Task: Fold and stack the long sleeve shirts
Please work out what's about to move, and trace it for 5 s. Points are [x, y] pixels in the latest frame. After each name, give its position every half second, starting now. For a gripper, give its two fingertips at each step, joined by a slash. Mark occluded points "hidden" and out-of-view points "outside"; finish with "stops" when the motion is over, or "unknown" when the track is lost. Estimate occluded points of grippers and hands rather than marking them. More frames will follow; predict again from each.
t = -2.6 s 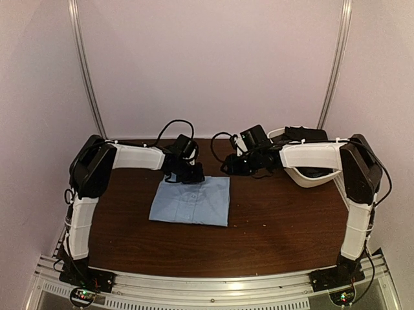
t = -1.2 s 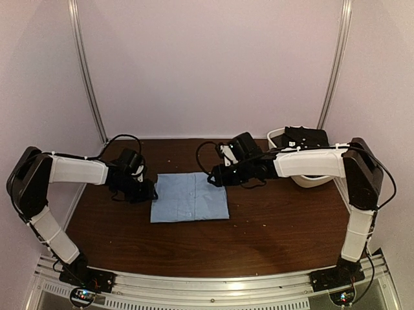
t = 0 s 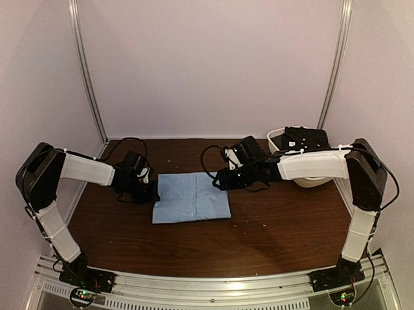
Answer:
light blue shirt: [191, 198] [185, 194] [166, 179] [162, 172] [170, 174] [200, 197] [201, 198] [201, 198] [199, 198] [194, 198] [187, 200]
robot's left gripper: [159, 199]/[159, 199] [156, 186]/[156, 186] [149, 158]/[149, 158] [165, 145]/[166, 145] [179, 149]/[179, 149] [230, 195]/[241, 195] [176, 169]/[187, 166] [163, 182]/[175, 180] [170, 186]/[178, 185] [168, 180]/[168, 179] [153, 196]/[160, 194]
robot's right gripper: [214, 184]/[223, 183] [213, 187]/[222, 187] [186, 190]/[193, 190] [157, 189]/[162, 191] [182, 185]/[188, 187] [242, 180]/[251, 183] [234, 192]/[244, 194] [234, 199]/[245, 201] [229, 198]/[238, 200] [225, 191]/[227, 192] [219, 193]/[225, 194]

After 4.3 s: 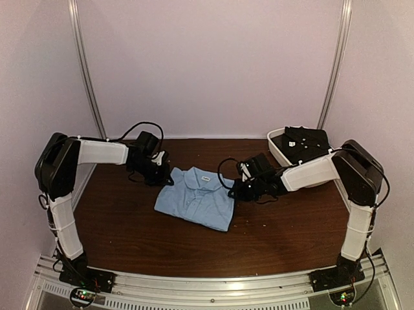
light blue shirt: [197, 198] [189, 200] [187, 200] [187, 200] [187, 200] [186, 200] [175, 195] [150, 173] [130, 159] [126, 156] [126, 157]
robot's left gripper: [172, 184]/[173, 184] [156, 193]/[159, 192] [143, 191]/[151, 189] [141, 185]/[150, 183] [146, 195]/[156, 192] [153, 203]/[157, 202] [145, 196]/[145, 196] [125, 172]/[125, 172] [104, 158]/[104, 158] [102, 154]/[102, 154] [95, 153]/[107, 149]
robot's right gripper: [228, 195]/[230, 195] [220, 192]/[224, 193] [222, 193]/[228, 194] [224, 192]/[230, 192] [224, 190]/[230, 190] [224, 190]/[231, 191] [224, 191]/[231, 192] [226, 187]/[234, 188] [233, 188]/[241, 188] [235, 189]/[243, 189] [234, 187]/[249, 187]

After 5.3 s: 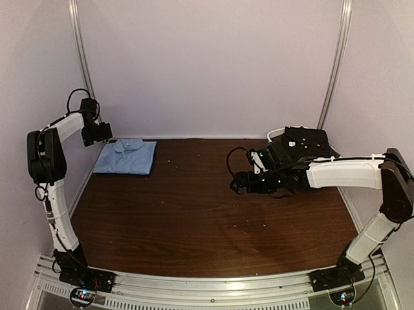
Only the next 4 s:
robot's left gripper: [95, 143]/[111, 137] [117, 137]/[137, 132] [138, 143]/[159, 142] [150, 158]/[171, 159] stops
robot's right gripper: [231, 186]/[253, 186] [235, 176]/[257, 176] [245, 157]/[268, 160] [257, 152]/[280, 156] [259, 147]/[280, 152] [261, 145]/[282, 151] stops

